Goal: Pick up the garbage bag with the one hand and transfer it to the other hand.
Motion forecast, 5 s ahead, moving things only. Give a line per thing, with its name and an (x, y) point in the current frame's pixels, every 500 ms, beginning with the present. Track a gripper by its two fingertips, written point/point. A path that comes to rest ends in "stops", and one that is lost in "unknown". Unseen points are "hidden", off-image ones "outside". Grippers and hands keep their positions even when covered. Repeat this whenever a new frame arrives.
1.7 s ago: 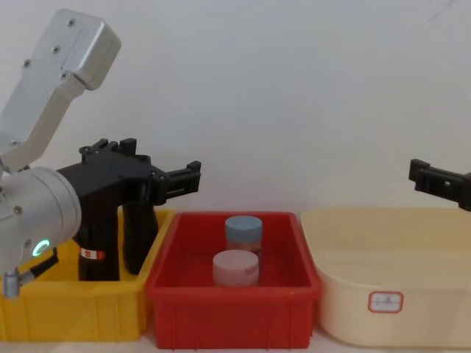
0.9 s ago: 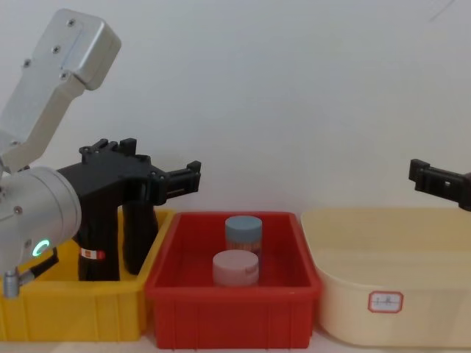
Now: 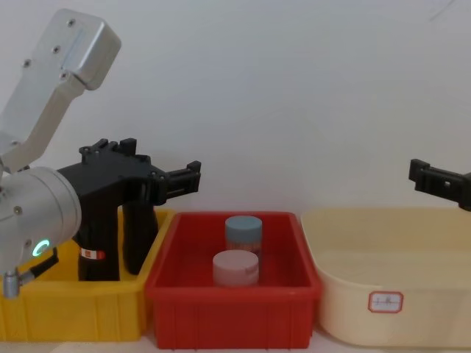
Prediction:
robot's left gripper: (134, 144)/(195, 169) (134, 145)/(195, 169) (134, 144)/(195, 169) (124, 146)/(185, 171) (83, 157)/(143, 181) (41, 173)/(101, 195) (32, 183)/(90, 202) (24, 191)/(83, 208) (36, 190)/(95, 206) (37, 190)/(96, 205) (53, 193)/(111, 207)

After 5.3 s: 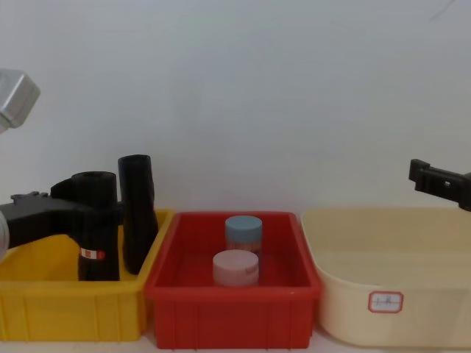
black garbage bag roll: (96, 239) (96, 239) (97, 239) (98, 239) (102, 233) (104, 211) (108, 152) (133, 111) (183, 97) (234, 87) (261, 80)
robot's left gripper: (64, 196)/(120, 209) (70, 200)/(125, 213) (83, 202)/(136, 215) (93, 203)/(136, 214) (103, 204)/(130, 212) (108, 181)/(134, 190) (113, 111)/(139, 122) (141, 68)/(164, 78) (200, 58)/(222, 66) (252, 45)/(273, 49) (278, 35)/(299, 37)
robot's right gripper: (411, 165)/outside (411, 165)/outside (411, 165)/outside (411, 165)/outside (411, 165)/outside (403, 159)/(468, 145) (382, 154)/(441, 130) (387, 158)/(442, 122) (381, 154)/(434, 115) (353, 154)/(406, 119) (316, 150)/(370, 119)

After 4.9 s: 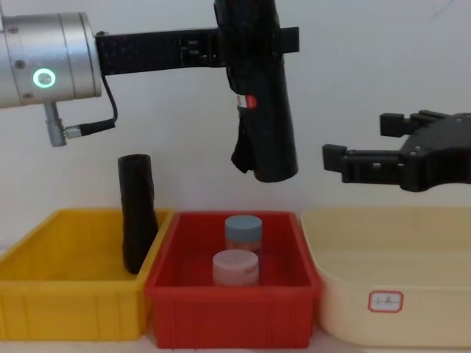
black garbage bag roll: (258, 81) (274, 77) (286, 79) (294, 84) (303, 88) (307, 96) (307, 101) (320, 99) (342, 95) (364, 90) (397, 89)
robot's left gripper: (274, 37)/(295, 39) (289, 31)/(311, 32) (300, 31)/(323, 31) (307, 26)/(329, 25) (319, 30)/(342, 27) (332, 43)/(356, 41) (336, 48)/(361, 46) (334, 51)/(368, 48) (322, 49)/(371, 43) (294, 37)/(340, 26) (249, 32)/(292, 19)
robot's right gripper: (323, 152)/(377, 120) (287, 144)/(341, 115) (265, 133)/(319, 108) (257, 136)/(310, 115) (247, 137)/(299, 117) (240, 133)/(290, 115) (248, 128)/(277, 117) (252, 124)/(280, 115) (271, 119)/(300, 111) (305, 116)/(332, 107) (348, 117)/(376, 108)

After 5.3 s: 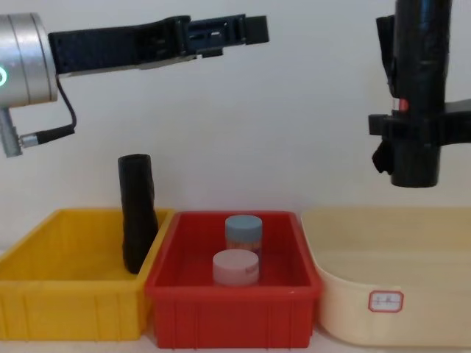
black garbage bag roll: (419, 89) (438, 102) (442, 117) (424, 158) (380, 268) (370, 280) stops
robot's left gripper: (221, 43)/(265, 31) (181, 78)/(229, 72) (167, 116)/(218, 113) (173, 129)/(224, 128) (175, 133)/(226, 132) stops
robot's right gripper: (369, 121)/(398, 112) (395, 130)/(423, 121) (402, 144)/(429, 135) (390, 159)/(417, 148) (376, 169)/(421, 151) (372, 172)/(419, 153) (332, 193)/(377, 170) (288, 210)/(330, 183) (257, 219)/(298, 189) (240, 229)/(282, 202) (230, 242)/(273, 219)

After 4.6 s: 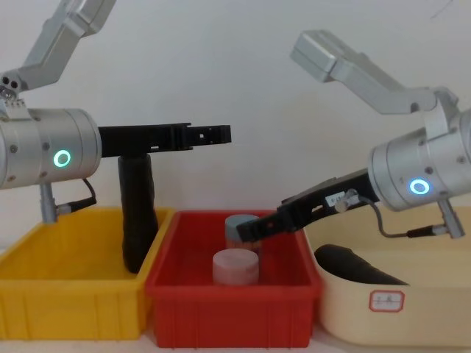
pink-lidded toothpick jar: (236, 286) (236, 286) (236, 286) (236, 286) (236, 286) (236, 286) (236, 286) (237, 285) (239, 284) (258, 253) (303, 178)
robot's right gripper: (237, 231)/(279, 205) (228, 246)/(271, 223) (222, 253)/(265, 232) (212, 249)/(256, 227) (198, 253)/(242, 232) (191, 260)/(237, 241) (192, 267)/(237, 247) (198, 271)/(237, 254) (203, 270)/(233, 257) (223, 238)/(253, 226) (271, 154)/(302, 146)

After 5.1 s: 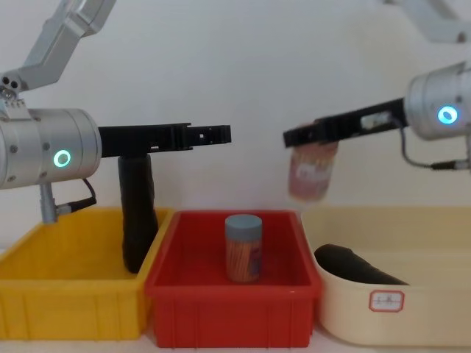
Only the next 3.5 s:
pink-lidded toothpick jar: (313, 162) (376, 118) (408, 140) (414, 169) (435, 231) (448, 265) stops
robot's left gripper: (176, 134)/(227, 134) (176, 134)/(227, 134) (176, 134)/(227, 134) (176, 134)/(227, 134) (176, 134)/(227, 134) (177, 135)/(227, 134) (197, 137)/(248, 136) (210, 139)/(260, 138)
robot's right gripper: (283, 138)/(315, 131) (349, 90)/(383, 85) (380, 114)/(415, 109) (384, 150)/(417, 145) (390, 160)/(429, 152) (387, 160)/(436, 149) (384, 127)/(435, 116) (380, 88)/(437, 79)

